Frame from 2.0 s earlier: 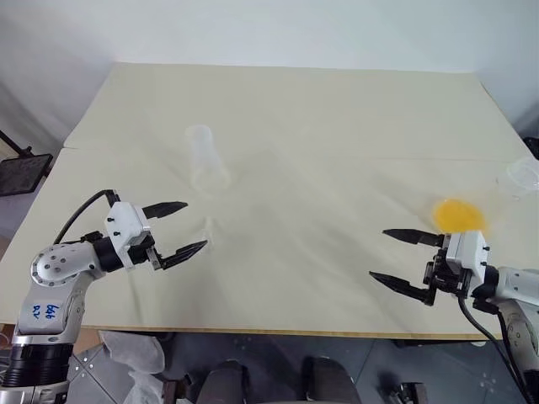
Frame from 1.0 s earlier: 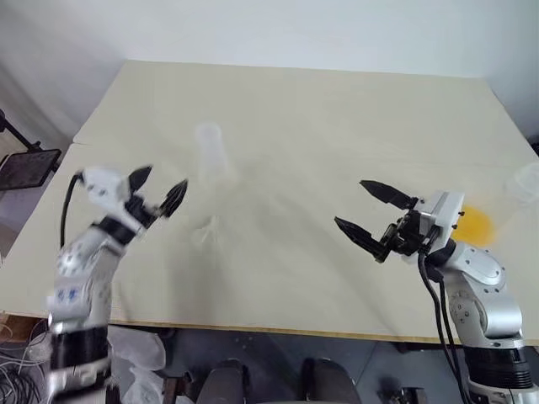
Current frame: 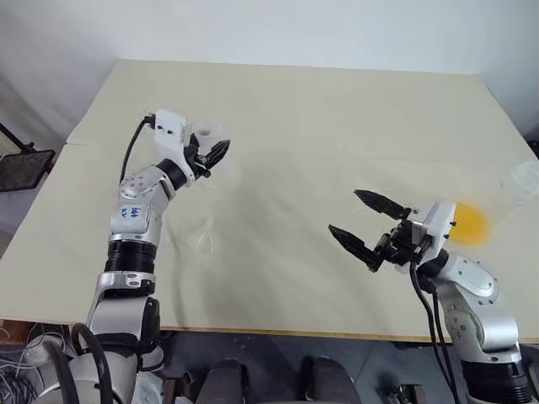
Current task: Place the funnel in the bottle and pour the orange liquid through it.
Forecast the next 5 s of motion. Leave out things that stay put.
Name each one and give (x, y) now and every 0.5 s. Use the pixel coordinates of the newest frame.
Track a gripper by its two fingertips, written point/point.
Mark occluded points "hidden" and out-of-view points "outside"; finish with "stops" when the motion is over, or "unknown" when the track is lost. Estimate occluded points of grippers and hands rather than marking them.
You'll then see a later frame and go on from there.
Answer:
small translucent conical bottle: (213, 160) (317, 181) (331, 201) (327, 202) stops
clear plastic funnel: (202, 237) (213, 235) (209, 233) (200, 231) (195, 230) (199, 228) (198, 228) (193, 224) (200, 211) (265, 186) (329, 162)
left gripper: (196, 132)/(230, 140) (322, 150)/(343, 181) (340, 167)/(350, 205) (297, 164)/(307, 200) (193, 179)/(214, 211) (125, 238)/(157, 258) (190, 226)/(217, 247) (189, 215)/(209, 225) (203, 207)/(207, 209) (260, 179)/(261, 183) (316, 151)/(315, 158)
right gripper: (354, 191)/(328, 225) (437, 223)/(400, 249) (440, 224)/(401, 251) (421, 214)/(386, 244) (368, 210)/(345, 248) (341, 211)/(327, 252) (343, 213)/(327, 252) (343, 215)/(326, 256) (354, 215)/(333, 253) (401, 215)/(366, 243) (449, 215)/(400, 232)

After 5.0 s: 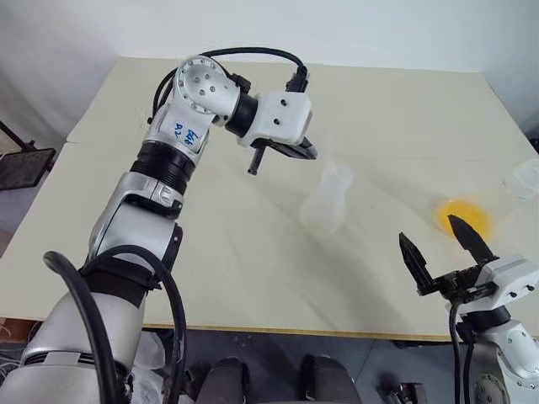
clear plastic funnel: (329, 162) (341, 169) (338, 170) (339, 169) (339, 169) (338, 169) (339, 170) (340, 171) (342, 172) (334, 170) (333, 170)
large clear plastic bottle: (490, 202) (493, 203) (487, 199) (487, 199) (487, 199) (487, 199) (472, 189) (446, 171) (420, 153) (404, 138) (406, 119)
left gripper: (316, 151)/(315, 158) (342, 164)/(331, 182) (322, 149)/(312, 196) (243, 186)/(253, 221) (246, 180)/(260, 218) (248, 179)/(264, 216) (249, 179)/(266, 216) (251, 178)/(268, 215) (253, 177)/(270, 215) (260, 180)/(278, 218) (266, 181)/(284, 220)
right gripper: (449, 215)/(400, 232) (447, 215)/(399, 232) (463, 210)/(412, 226) (537, 237)/(492, 243) (537, 199)/(497, 203) (537, 178)/(495, 178) (513, 157)/(470, 162) (473, 135)/(432, 148) (432, 112)/(393, 134) (386, 109)/(362, 139) (367, 103)/(357, 145)

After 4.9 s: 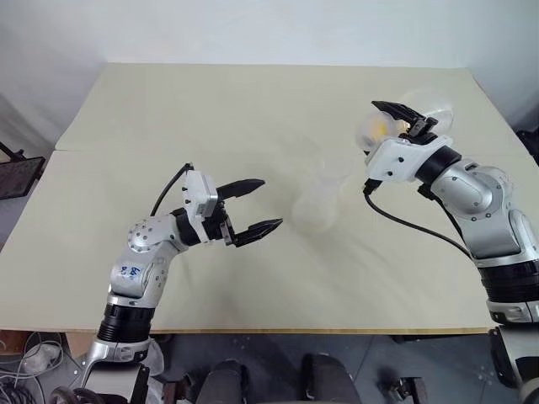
large clear plastic bottle: (408, 120) (397, 114) (398, 108) (398, 105) (400, 104) (405, 101) (405, 99) (405, 96) (406, 93) (407, 90) (406, 87)
left gripper: (265, 181)/(283, 220) (271, 183)/(289, 221) (280, 185)/(297, 224) (280, 185)/(298, 224) (280, 185)/(299, 222) (280, 184)/(300, 222) (282, 183)/(301, 221) (283, 181)/(304, 218) stops
right gripper: (371, 102)/(359, 144) (350, 109)/(351, 151) (349, 106)/(351, 150) (348, 106)/(350, 150) (350, 107)/(353, 151) (353, 105)/(356, 149) (352, 106)/(356, 150) (351, 103)/(355, 148) (351, 101)/(355, 146) stops

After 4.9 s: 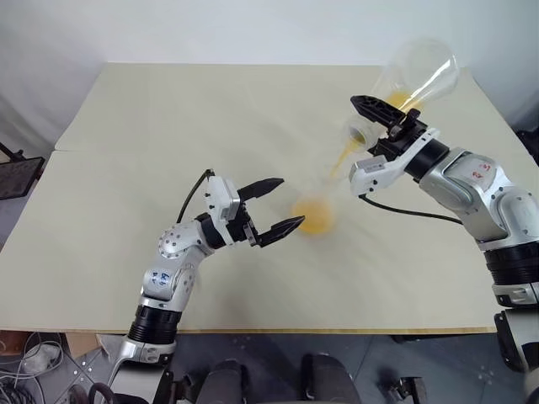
large clear plastic bottle: (407, 88) (403, 87) (404, 82) (407, 79) (408, 79) (410, 78) (406, 77) (401, 79) (395, 93) (399, 99) (450, 154)
right gripper: (350, 98)/(355, 142) (345, 101)/(350, 145) (347, 97)/(352, 141) (348, 94)/(353, 139) (350, 94)/(355, 139) (352, 94)/(357, 139) (347, 93)/(353, 138) (342, 97)/(348, 141) (341, 104)/(346, 147) (384, 64)/(359, 103) (475, 113)/(437, 128)

